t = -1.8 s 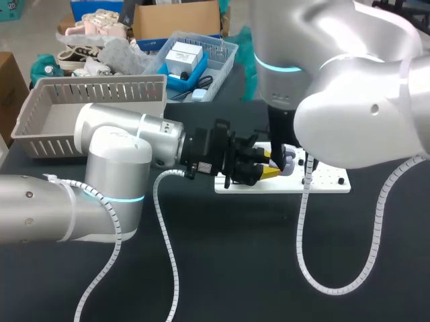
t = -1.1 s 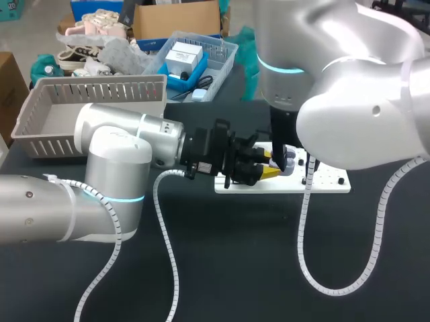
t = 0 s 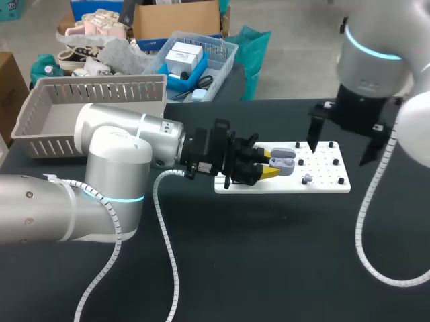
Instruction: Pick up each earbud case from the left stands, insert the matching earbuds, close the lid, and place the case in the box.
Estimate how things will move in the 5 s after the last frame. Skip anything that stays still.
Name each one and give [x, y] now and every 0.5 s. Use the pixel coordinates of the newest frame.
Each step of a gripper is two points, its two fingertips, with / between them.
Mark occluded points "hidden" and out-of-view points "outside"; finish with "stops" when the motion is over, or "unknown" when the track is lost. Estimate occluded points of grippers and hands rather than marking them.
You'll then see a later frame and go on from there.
robot's right gripper: [317, 151]/[360, 163] [336, 155]/[367, 163] [331, 162]/[358, 171] [322, 165]/[339, 173] [313, 167]/[330, 176] [307, 174]/[323, 184] [303, 177]/[318, 186] [300, 177]/[314, 185] [302, 177]/[315, 184] stops

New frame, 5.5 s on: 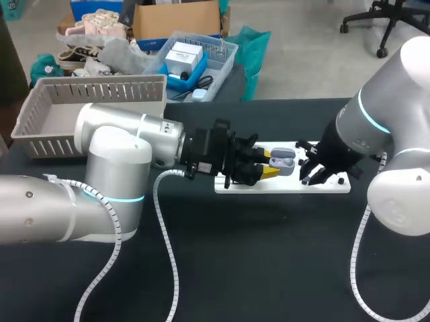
lavender earbud: [307, 178] [312, 175] [326, 166] [329, 152] [328, 142] [308, 138] [286, 140] [277, 148] [275, 155] stops
robot's right gripper: [305, 179]/[310, 182] [310, 175]/[315, 178] [326, 166]/[330, 170] [334, 151]/[340, 155] [327, 141]/[333, 144] [306, 138]/[313, 141] [281, 139]/[288, 141] [275, 149]/[281, 150] [273, 155]/[280, 157] stops

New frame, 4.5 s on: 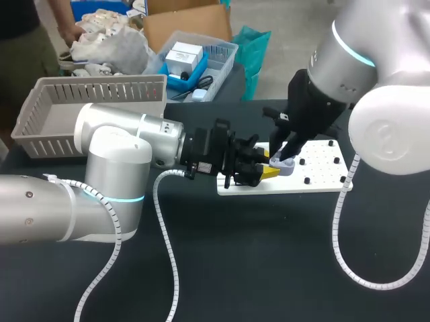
robot's right gripper: [274, 156]/[281, 158] [274, 155]/[280, 156] [274, 155]/[280, 157] [274, 155]/[280, 157] [275, 155]/[281, 157] [275, 157]/[281, 159] [270, 156]/[282, 160] [272, 148]/[293, 155] [272, 140]/[310, 159] [281, 142]/[319, 162] [287, 146]/[325, 166]

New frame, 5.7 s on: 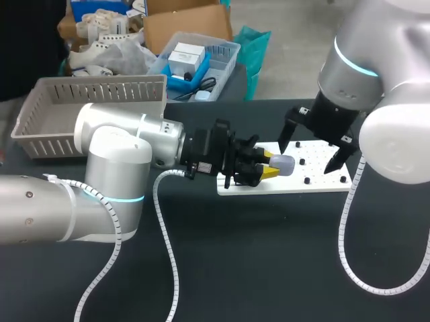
lavender earbud case: [282, 165] [282, 165] [282, 165] [282, 165] [282, 164] [279, 158] [258, 143] [228, 145] [196, 151] [171, 134] [144, 121]
robot's left gripper: [278, 163]/[278, 172] [278, 163]/[278, 172] [278, 163]/[278, 172] [278, 163]/[278, 172] [278, 163]/[278, 172] [277, 155]/[277, 165] [255, 140]/[256, 149] [226, 144]/[228, 153] [191, 151]/[195, 159] [164, 130]/[169, 138] [137, 125]/[144, 131]
robot's right gripper: [286, 153]/[326, 171] [294, 135]/[335, 154] [310, 134]/[354, 144] [332, 134]/[376, 136] [341, 134]/[384, 132] stops

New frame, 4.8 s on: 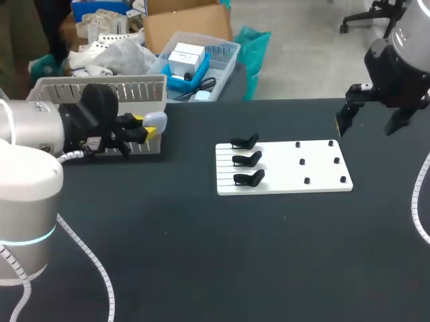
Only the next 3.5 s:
lavender earbud case: [155, 123] [128, 118] [115, 100] [118, 97] [131, 120] stops
robot's left gripper: [148, 124]/[154, 131] [120, 121]/[129, 127] [108, 104]/[116, 109] [112, 100]/[118, 105] [121, 105]/[128, 112] [124, 99]/[133, 112] [156, 99]/[166, 125] [172, 106]/[177, 133]

